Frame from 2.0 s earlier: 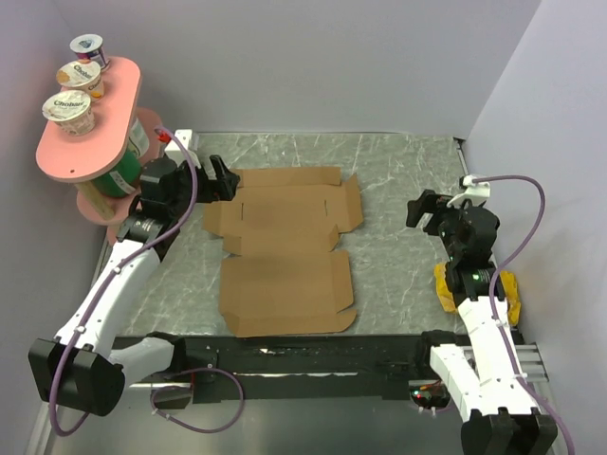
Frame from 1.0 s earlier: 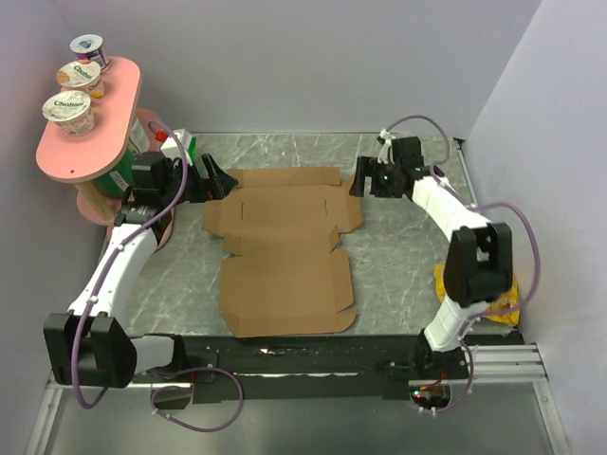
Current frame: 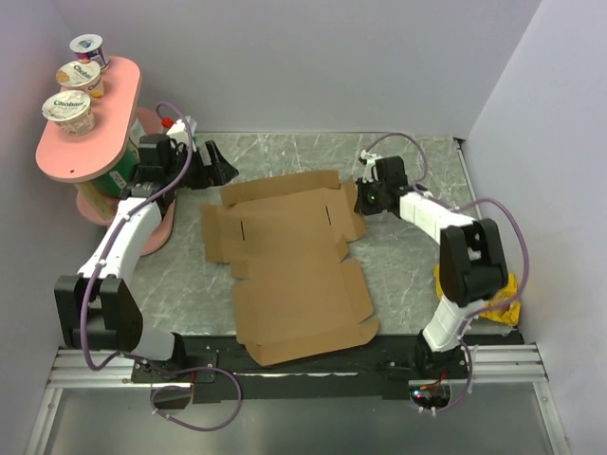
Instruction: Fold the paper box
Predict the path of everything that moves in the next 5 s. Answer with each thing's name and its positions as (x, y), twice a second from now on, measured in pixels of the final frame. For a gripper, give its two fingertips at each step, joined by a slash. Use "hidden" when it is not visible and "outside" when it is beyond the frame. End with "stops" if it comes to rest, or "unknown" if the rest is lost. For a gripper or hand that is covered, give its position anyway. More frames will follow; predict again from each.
brown cardboard box: (291, 264) (295, 256) (296, 254) (296, 246) (307, 259) (312, 263) (323, 272) (331, 277) (338, 281) (345, 277) (352, 256)
robot's left gripper: (212, 175)/(237, 172) (212, 187)/(237, 184) (230, 190)/(234, 190) (246, 176)/(246, 176) (252, 188)/(252, 188) (265, 191)/(265, 191) (274, 199)/(274, 199) (277, 203)/(277, 203) (281, 208)/(281, 208) (274, 208)/(298, 221) (261, 195)/(294, 211)
robot's right gripper: (357, 209)/(357, 209) (362, 201)/(362, 201) (366, 202)/(366, 202) (362, 206)/(364, 206) (360, 198)/(388, 205) (339, 187)/(354, 204) (331, 182)/(342, 201) (333, 172)/(341, 194) (333, 183)/(338, 198) (335, 195)/(337, 199) (337, 182)/(337, 182)

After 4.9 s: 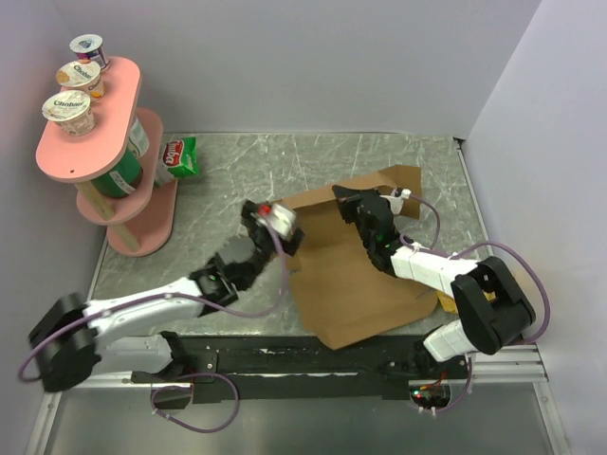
brown cardboard box: (353, 258) (349, 243) (356, 246) (358, 248) (358, 249) (356, 246) (354, 244) (355, 247) stops
robot's left gripper: (267, 201)/(300, 219) (266, 243)/(290, 247) (275, 249)/(292, 245) (285, 233)/(298, 230) (289, 230)/(299, 227) (285, 233)/(301, 227) (286, 233)/(301, 229) (269, 246)/(298, 251) (284, 237)/(302, 239) (294, 233)/(306, 232) (304, 228)/(305, 228)
robot's right gripper: (336, 186)/(336, 186) (340, 178)/(340, 178) (351, 186)/(351, 186) (354, 187)/(354, 187) (354, 186)/(354, 186) (352, 186)/(352, 186) (350, 188)/(350, 188) (356, 183)/(356, 183) stops

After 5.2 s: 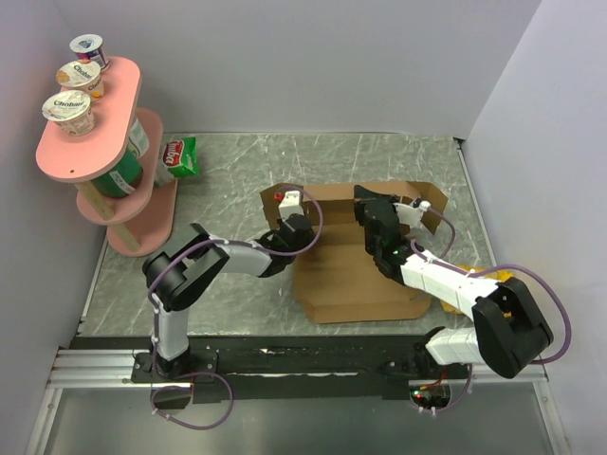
brown cardboard box: (356, 249) (353, 253) (355, 255) (360, 257) (366, 259) (371, 262) (372, 264) (372, 264) (372, 262) (374, 257) (373, 255)
robot's left gripper: (308, 229)/(309, 229) (302, 238)/(319, 238) (270, 235)/(296, 240) (229, 181)/(252, 182) (270, 199)/(288, 201) (292, 223)/(311, 228) (295, 226)/(315, 234) (302, 222)/(319, 233) (304, 217)/(324, 227) (308, 216)/(329, 227) (310, 213)/(333, 223)
robot's right gripper: (357, 188)/(357, 188) (358, 193)/(358, 193) (360, 195)/(360, 195) (365, 195)/(365, 195) (364, 195)/(364, 195) (367, 194)/(367, 194) (369, 195)/(369, 195) stops

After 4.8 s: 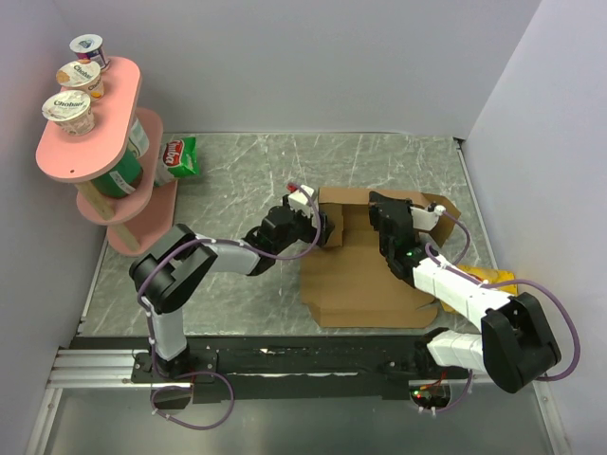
brown cardboard box: (374, 256) (373, 252) (366, 247) (359, 247) (354, 249) (351, 252) (347, 254) (346, 252) stops
robot's left gripper: (309, 213)/(333, 224) (314, 212)/(332, 219) (312, 206)/(320, 207) (305, 210)/(313, 212) (296, 217)/(304, 219) (288, 223)/(296, 227) (279, 230)/(298, 239) (275, 232)/(297, 240) (286, 227)/(303, 233) (284, 223)/(291, 223) (267, 230)/(293, 239)
robot's right gripper: (372, 194)/(372, 194) (372, 194)/(372, 194) (370, 193)/(370, 193) (362, 193)/(371, 210) (356, 202)/(376, 217) (338, 201)/(352, 218) (336, 194)/(339, 200) (338, 193)/(341, 197) (338, 194)/(340, 198) (337, 195)/(339, 199) (343, 194)/(344, 197)

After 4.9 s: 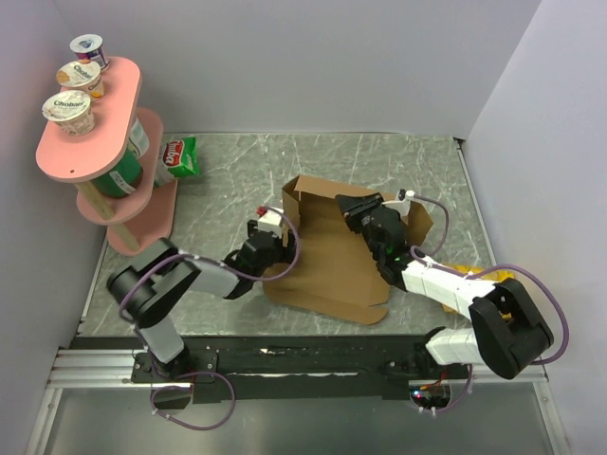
brown cardboard box: (343, 248) (347, 250) (348, 249) (349, 248) (348, 247) (346, 247) (347, 242) (343, 242) (320, 254) (298, 267) (293, 268)
robot's left gripper: (270, 234)/(296, 241) (266, 209)/(287, 221) (281, 210)/(297, 223) (288, 203)/(302, 215) (302, 199)/(318, 209) (302, 195)/(307, 196) (298, 195)/(300, 196) (287, 202)/(288, 202) (265, 213)/(266, 213) (262, 216)/(263, 216) (261, 216)/(262, 216)
robot's right gripper: (339, 195)/(341, 199) (346, 193)/(348, 196) (344, 194)/(346, 197) (342, 193)/(344, 195) (342, 193)/(344, 195) (339, 194)/(340, 196) (340, 197)/(342, 199) (343, 194)/(360, 207) (369, 213)/(397, 216) (369, 241)/(398, 240) (369, 247)/(374, 247)

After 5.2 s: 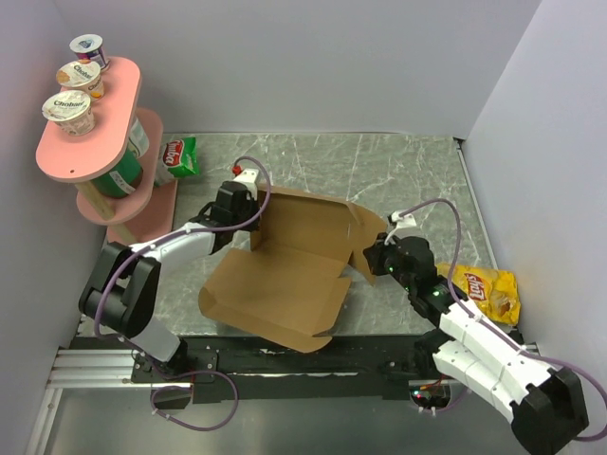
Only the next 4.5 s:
brown cardboard box: (292, 267) (297, 265) (300, 265) (294, 266) (288, 272) (285, 273) (282, 275) (283, 272) (286, 271) (291, 267)
robot's left gripper: (257, 217)/(259, 217) (263, 216)/(264, 216) (258, 219)/(259, 219) (248, 221)/(249, 222) (247, 226)/(248, 226) stops
robot's right gripper: (364, 250)/(364, 250) (361, 249)/(362, 249) (340, 245)/(366, 242) (366, 214)/(395, 209) (392, 211)/(415, 213) (353, 236)/(374, 233) (342, 236)/(366, 241) (345, 228)/(374, 238) (345, 234)/(371, 240) (358, 264)/(378, 270)

